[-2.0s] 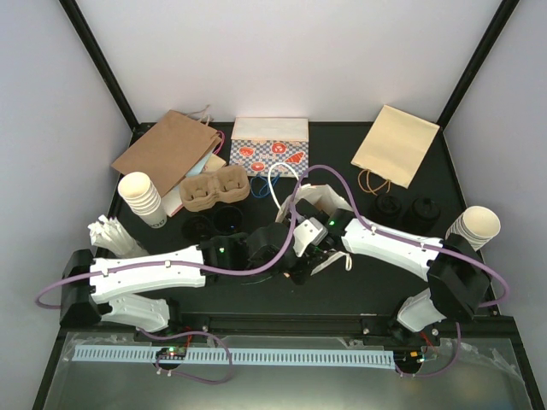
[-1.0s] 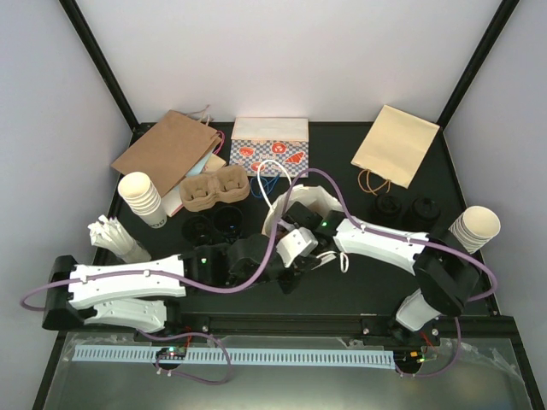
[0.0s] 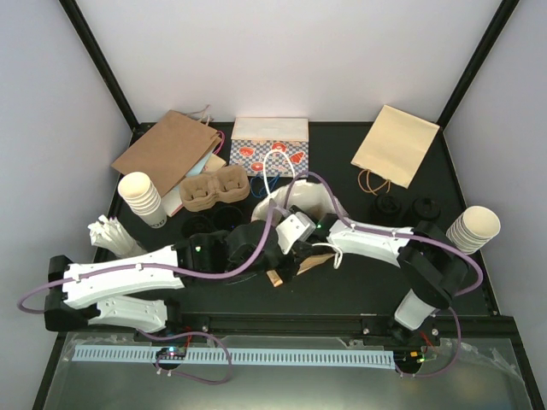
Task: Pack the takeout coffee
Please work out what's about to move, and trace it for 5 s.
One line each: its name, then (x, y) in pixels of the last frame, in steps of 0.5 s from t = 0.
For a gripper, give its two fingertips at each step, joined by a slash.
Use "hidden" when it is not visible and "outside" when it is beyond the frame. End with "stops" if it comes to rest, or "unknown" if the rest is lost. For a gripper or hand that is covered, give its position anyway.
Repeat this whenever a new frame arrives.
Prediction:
brown paper bag with white handles: (299, 232) (303, 236) (305, 237) (307, 238) (308, 239) (308, 240) (306, 240) (304, 241) stops
robot's left gripper: (314, 244)/(314, 244) (316, 212)/(323, 218) (268, 184)/(285, 194) (238, 188)/(263, 196) (251, 193)/(276, 205) (263, 193)/(283, 203) (274, 198)/(280, 201) (275, 201)/(275, 201) (269, 207)/(269, 207) stops
robot's right gripper: (297, 257)/(302, 253) (297, 262)/(302, 258) (299, 262)/(304, 258) (302, 264)/(307, 260) (303, 264)/(308, 260) (303, 265)/(308, 260) (303, 266)/(308, 261) (302, 264)/(307, 260) (300, 264)/(306, 260) (296, 268)/(311, 255) (284, 253)/(310, 232)

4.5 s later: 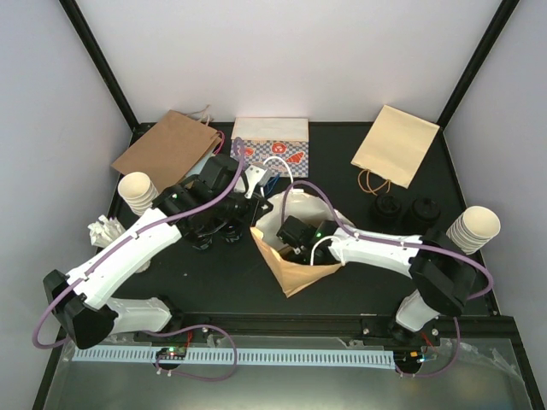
brown paper bag with white handles: (300, 242) (304, 244) (307, 247) (308, 245) (304, 235) (305, 216) (308, 220) (315, 246) (319, 251) (316, 253) (314, 248)
brown pulp cup carrier: (303, 251) (308, 253) (313, 254) (315, 253) (307, 245) (303, 228) (299, 223) (308, 233) hidden (311, 235) (309, 234)
robot's left gripper: (270, 207)/(270, 207) (270, 207)/(270, 207) (271, 208)/(272, 209) (274, 209)/(275, 209) (274, 210)/(274, 210) (274, 191)/(274, 191) (280, 196)/(280, 196) (298, 218)/(298, 218) (299, 239)/(299, 240) (298, 228)/(298, 229) (295, 214)/(296, 214)
robot's right gripper: (295, 269)/(312, 254) (284, 252)/(310, 231) (284, 241)/(311, 219) (291, 209)/(323, 190) (318, 172)/(358, 161) (339, 197)/(378, 189) (334, 231)/(370, 222) (335, 262)/(365, 256) (335, 281)/(364, 273) (338, 262)/(368, 251) (348, 243)/(376, 225)

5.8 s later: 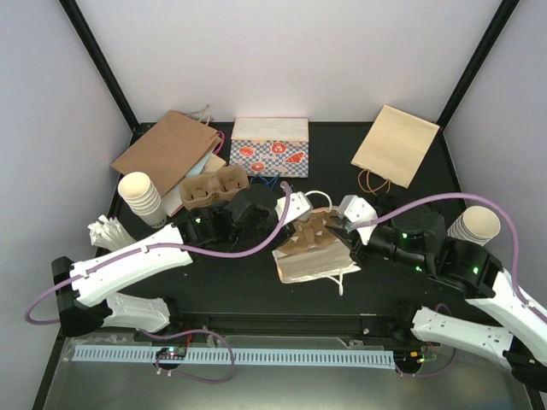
brown paper bag with white handles: (315, 244) (313, 245) (311, 245) (312, 248) (312, 251) (312, 253) (306, 264) (307, 276) stops
robot's left gripper: (297, 216)/(298, 216) (294, 217)/(294, 217) (294, 217)/(294, 217) (295, 218)/(295, 219) (297, 221)/(297, 221) (296, 224)/(296, 225) (289, 231)/(289, 232) (295, 255)/(295, 256) (297, 269)/(297, 270) stops
robot's right gripper: (327, 225)/(330, 220) (318, 228)/(318, 228) (316, 247)/(316, 247) (314, 249)/(314, 249) (312, 249)/(312, 249) (311, 245)/(311, 245) (298, 257)/(298, 257) (299, 270)/(299, 270) (305, 266)/(305, 266) (304, 261)/(304, 261) (303, 255)/(303, 255)

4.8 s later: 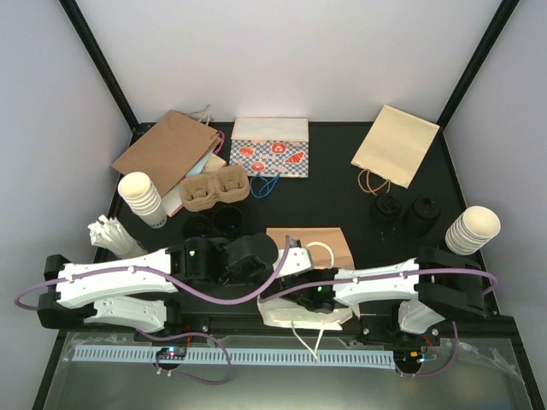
brown paper bag with white handles: (308, 278) (308, 276) (312, 275) (314, 279) (314, 281) (313, 277) (311, 272) (313, 259) (314, 241) (316, 218) (315, 204)
brown pulp cup carrier: hidden hidden hidden hidden hidden hidden hidden (307, 263) (310, 247) (313, 227) (314, 215)
robot's left gripper: (298, 269)/(299, 271) (298, 268)/(298, 270) (307, 262)/(307, 263) (306, 259)/(306, 260) (305, 260)/(305, 261) (302, 257)/(302, 258) (298, 250)/(299, 251) (293, 236)/(293, 237) (295, 217)/(296, 218) (296, 189)/(296, 189) (288, 173)/(299, 176)
robot's right gripper: (304, 257)/(304, 257) (304, 253)/(304, 253) (306, 248)/(306, 248) (307, 260)/(307, 260) (307, 252)/(307, 252) (301, 254)/(301, 254) (308, 251)/(308, 251) (313, 228)/(313, 228) (353, 187)/(355, 186) (378, 184)/(387, 183) (369, 203)/(384, 200)

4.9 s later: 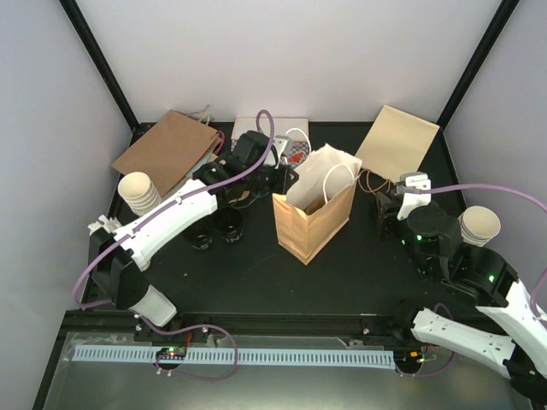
robot's left gripper: (292, 176)/(296, 177) (279, 166)/(301, 172) (230, 170)/(261, 179) (200, 220)/(231, 225) (197, 238)/(228, 239) (196, 242)/(226, 243) (189, 254)/(220, 254) (185, 252)/(218, 251) (188, 235)/(208, 232) (176, 233)/(193, 227) (172, 238)/(192, 229)
robot's right gripper: (378, 194)/(391, 192) (351, 223)/(381, 217) (338, 243)/(371, 239) (336, 253)/(367, 251) (335, 255)/(369, 254) (331, 260)/(363, 258) (324, 271)/(354, 268) (317, 276)/(346, 273) (313, 274)/(342, 270) (320, 270)/(351, 267) (348, 247)/(381, 255)

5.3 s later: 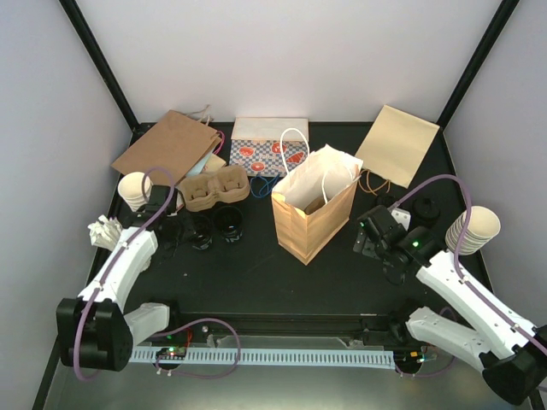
black coffee cup: (198, 232) (198, 232) (213, 251) (250, 270) (264, 276) (273, 280) (273, 280) (274, 281) stops
robot's left gripper: (179, 238)/(193, 231) (184, 237)/(185, 237) (201, 256)/(201, 255) (236, 271)/(236, 271) (253, 283)/(253, 282) (260, 280)/(260, 280) (262, 279)/(262, 279) (261, 280)/(261, 280) (263, 281)/(264, 281) stops
robot's right gripper: (363, 238)/(396, 249) (384, 223)/(414, 237) (375, 201)/(406, 214) (373, 198)/(402, 211) (373, 196)/(401, 209) (376, 196)/(402, 208) (376, 198)/(398, 208) (378, 195)/(400, 206) (378, 194)/(400, 205) (382, 194)/(405, 203) (378, 201)/(402, 210)

